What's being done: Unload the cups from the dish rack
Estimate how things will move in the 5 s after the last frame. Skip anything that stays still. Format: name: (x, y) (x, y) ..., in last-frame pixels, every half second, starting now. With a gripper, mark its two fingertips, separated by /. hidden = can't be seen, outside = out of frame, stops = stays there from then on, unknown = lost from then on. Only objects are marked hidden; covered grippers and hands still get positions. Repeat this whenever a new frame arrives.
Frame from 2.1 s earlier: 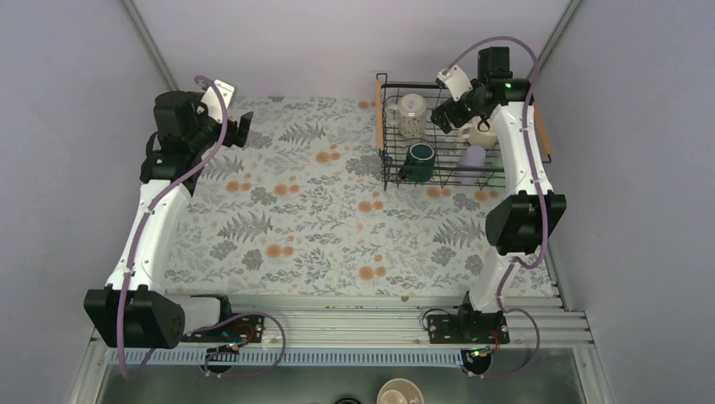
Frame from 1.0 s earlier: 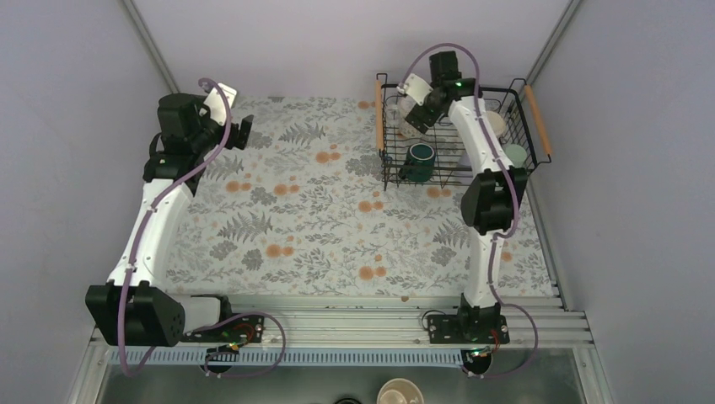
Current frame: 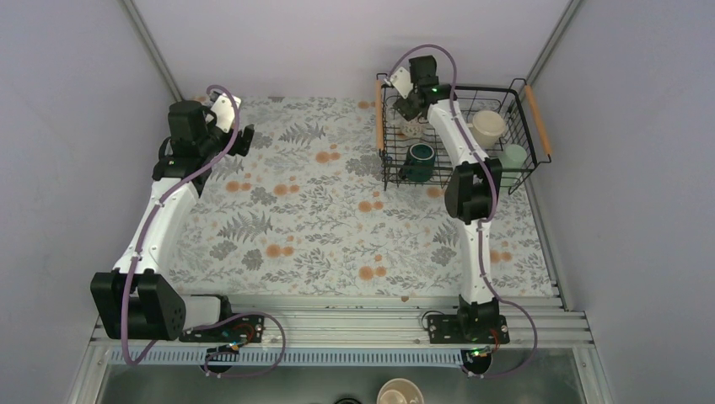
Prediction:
floral mug with orange interior: (410, 117) (411, 117) (413, 118) (417, 118) (417, 119) (417, 119) (418, 118) (419, 119) (422, 120) (424, 119) (428, 118)
robot's left gripper: (215, 109)/(252, 126) (217, 110)/(253, 127) (220, 113)/(256, 131) (221, 117)/(257, 134) (222, 119)/(257, 136) (222, 123)/(257, 140) stops
robot's right gripper: (404, 107)/(422, 90) (426, 120)/(442, 107) (431, 134)/(447, 121) (425, 104)/(444, 85) (405, 111)/(417, 90) (402, 113)/(412, 91) (402, 104)/(411, 84) (409, 111)/(421, 91) (417, 114)/(429, 96) (414, 106)/(427, 87) (414, 102)/(419, 94)

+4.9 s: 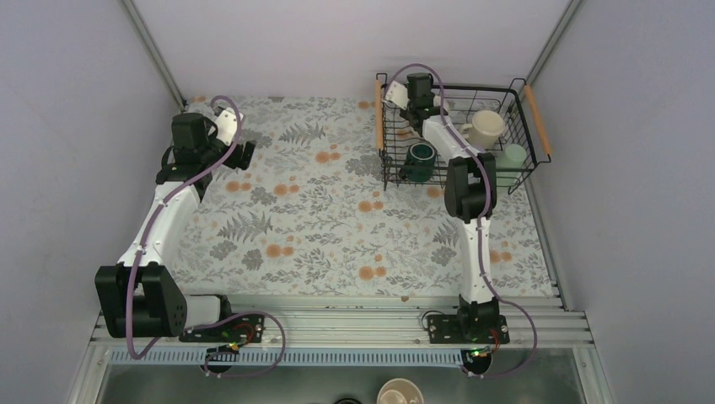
floral mug with orange interior: (428, 117) (426, 119) (418, 121) (420, 98) (409, 98) (403, 99) (401, 99) (385, 95) (338, 87) hidden (211, 151)
robot's left gripper: (220, 126)/(254, 142) (222, 124)/(256, 142) (254, 100)/(285, 125) (323, 81)/(344, 108) (358, 91)/(364, 114) (385, 96)/(384, 119) (392, 113)/(392, 115) (388, 116)/(388, 118) (341, 106)/(342, 108) (221, 116)/(222, 118) (218, 157)/(219, 159)
robot's right gripper: (412, 104)/(418, 93) (417, 103)/(421, 98) (423, 104)/(428, 98) (428, 78)/(434, 74) (417, 75)/(422, 70) (411, 75)/(415, 71) (409, 76)/(413, 72) (407, 80)/(420, 65) (428, 87)/(453, 69) (436, 110)/(460, 91) (436, 114)/(460, 96)

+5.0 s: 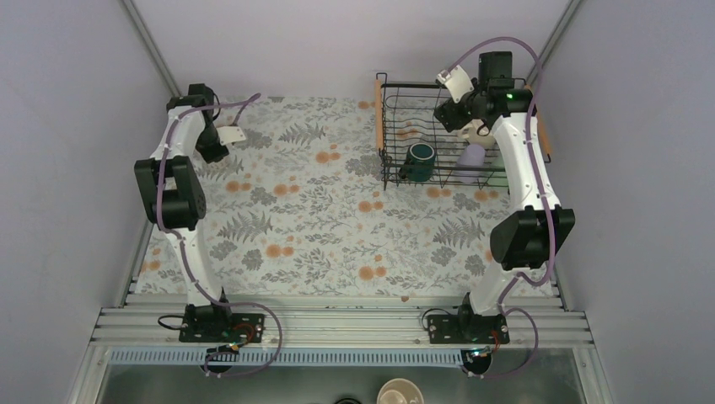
dark green mug: (418, 163) (418, 163) (418, 163) (418, 163) (418, 163) (418, 163) (419, 161) (425, 162) (427, 162) (428, 162) (431, 152)
robot's left gripper: (218, 158)/(218, 159) (214, 145)/(218, 152) (204, 133)/(215, 149) (264, 77)/(283, 111) (289, 97)/(309, 130) (293, 94)/(314, 127) (296, 94)/(317, 127) (298, 97)/(319, 129) (305, 104)/(324, 136) (308, 108)/(326, 140) (313, 108)/(331, 141)
robot's right gripper: (436, 115)/(459, 96) (436, 117)/(459, 99) (433, 123)/(454, 104) (427, 139)/(443, 120) (422, 157)/(434, 135) (415, 164)/(424, 141) (411, 158)/(420, 134) (407, 151)/(415, 127) (408, 151)/(415, 132) (411, 153)/(414, 146) (416, 144)/(417, 142)

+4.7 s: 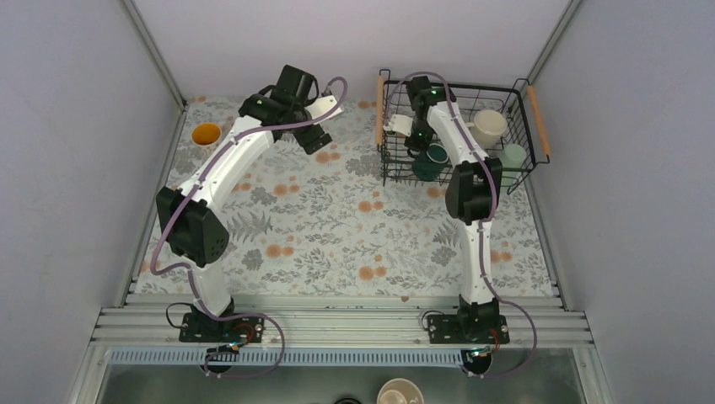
dark green mug: (429, 162) (432, 144) (427, 113) (419, 90) (404, 103) (400, 102) (393, 102) (371, 83) (304, 84) (263, 118) (263, 148)
robot's left gripper: (308, 109)/(326, 141) (320, 95)/(340, 129) (345, 83)/(364, 121) (363, 90)/(374, 125) (376, 92)/(378, 126) (387, 106)/(384, 130) (390, 117)/(390, 119) (386, 108)/(387, 110) (292, 89)/(293, 91) (263, 135)/(263, 137) (264, 161)/(265, 162)
robot's right gripper: (415, 149)/(415, 147) (423, 128)/(425, 125) (438, 81)/(441, 79) (421, 68)/(423, 66) (406, 80)/(407, 77) (402, 76)/(404, 74) (395, 75)/(396, 73) (399, 82)/(416, 64) (433, 101)/(458, 83) (441, 108)/(466, 89) (447, 118)/(472, 99)

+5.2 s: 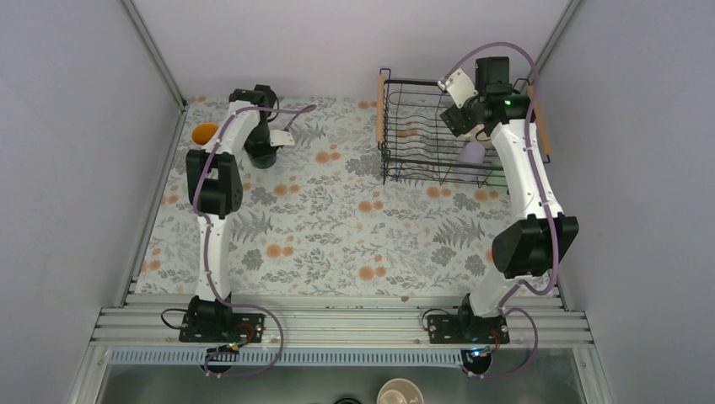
lavender cup: (470, 161) (470, 161) (470, 161) (470, 161) (470, 158) (464, 135) (436, 94) (402, 82) (395, 80) (389, 79) (385, 79)
robot's left gripper: (263, 159)/(264, 163) (254, 132)/(261, 151) (277, 66)/(296, 102) (310, 70)/(331, 104) (316, 81)/(335, 113) (322, 79)/(340, 113) (349, 77)/(358, 111) (368, 89)/(369, 118) (376, 88)/(375, 112) (378, 89)/(374, 105) (376, 96)/(375, 98)
robot's right gripper: (448, 119)/(473, 99) (465, 125)/(491, 107) (475, 152)/(500, 136) (460, 160)/(486, 146) (459, 162)/(481, 151) (464, 144)/(483, 135) (428, 87)/(447, 72) (401, 94)/(414, 77) (397, 85)/(408, 66) (393, 87)/(403, 69) (390, 88)/(397, 71)

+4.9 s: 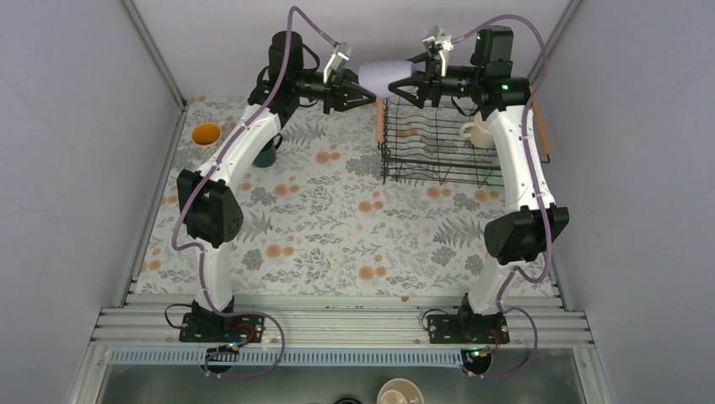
lavender cup: (385, 78) (385, 80) hidden hidden hidden (302, 145) stops
robot's left gripper: (377, 95)/(376, 99) (374, 92)/(374, 93) (330, 91)/(331, 93) (295, 154)/(296, 155) (298, 155)/(298, 160) (307, 126)/(307, 151) (324, 63)/(344, 101) (342, 88)/(362, 125) stops
robot's right gripper: (391, 86)/(398, 68) (393, 89)/(411, 66) (447, 119)/(478, 99) (460, 124)/(491, 101) (460, 136)/(490, 112) (472, 138)/(504, 115) (504, 151)/(537, 134) (500, 159)/(531, 145) (497, 161)/(527, 148) (489, 162)/(518, 148) (489, 162)/(519, 148)

